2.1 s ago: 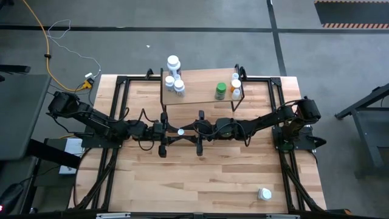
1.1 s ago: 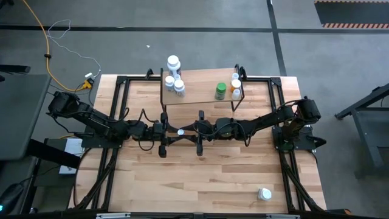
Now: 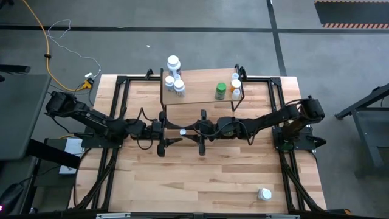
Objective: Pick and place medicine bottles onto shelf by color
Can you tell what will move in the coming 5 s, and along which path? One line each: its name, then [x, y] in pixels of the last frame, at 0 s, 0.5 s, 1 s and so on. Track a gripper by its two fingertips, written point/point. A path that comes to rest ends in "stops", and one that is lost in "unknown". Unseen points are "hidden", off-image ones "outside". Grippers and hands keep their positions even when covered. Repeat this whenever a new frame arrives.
small pink bottle with white cap: [183, 133] [188, 119] [196, 103] [195, 96] stops
robot's right gripper: [182, 135]/[182, 130] [187, 121]/[188, 117] [194, 101]/[197, 98] [193, 93]/[196, 91] [193, 89]/[197, 87] [193, 90]/[197, 88] [193, 90]/[197, 88] [192, 90]/[198, 87] [192, 96]/[198, 92] [190, 105]/[196, 100] [199, 150]/[200, 143]

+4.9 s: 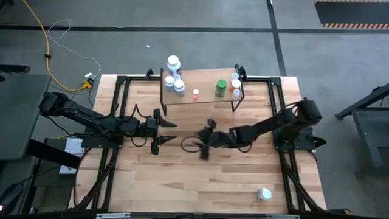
white square medicine bottle: [264, 194] [264, 194] [264, 194] [264, 194] [264, 194] [264, 194] [264, 194] [264, 194] [264, 194] [264, 194] [239, 184]
robot's right gripper: [191, 139]/[193, 132] [238, 178]/[240, 172] [259, 186]/[264, 182] [267, 192]/[272, 189] [269, 196]/[275, 191] [266, 197]/[276, 189] [265, 197]/[277, 191] [260, 195]/[273, 190] [261, 195]/[272, 190] [265, 194]/[271, 191] [242, 185]/[247, 180]

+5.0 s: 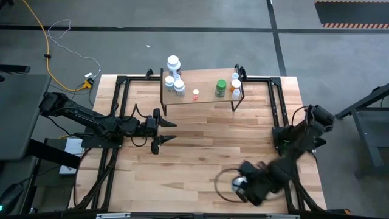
robot's right gripper: [242, 185]/[247, 180] [209, 141]/[212, 135] [210, 99]/[215, 93] [210, 94]/[214, 89] [209, 93]/[214, 88] stops

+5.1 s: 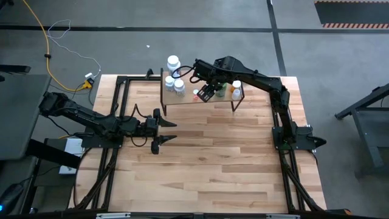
robot's left gripper: [177, 126]/[177, 136] [177, 126]/[177, 136] [177, 126]/[177, 136] [177, 126]/[177, 136] [177, 126]/[177, 136] [177, 126]/[177, 136] [177, 125]/[177, 135] [177, 123]/[177, 133] [172, 120]/[172, 126] [162, 117]/[162, 117] [155, 123]/[155, 123]
robot's right gripper: [209, 91]/[214, 86] [209, 92]/[215, 86] [209, 93]/[215, 87] [209, 93]/[216, 85] [209, 93]/[216, 84] [211, 100]/[216, 88] [213, 130]/[216, 119] [218, 131]/[220, 120] stops

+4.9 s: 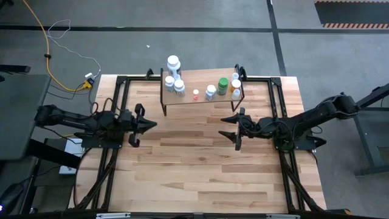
robot's right gripper: [218, 131]/[220, 120] [220, 131]/[221, 120] [220, 131]/[221, 120] [223, 133]/[224, 122] [229, 130]/[230, 129] [237, 124]/[237, 124] [243, 117]/[243, 117] [245, 123]/[245, 123] [244, 119]/[244, 119] stops

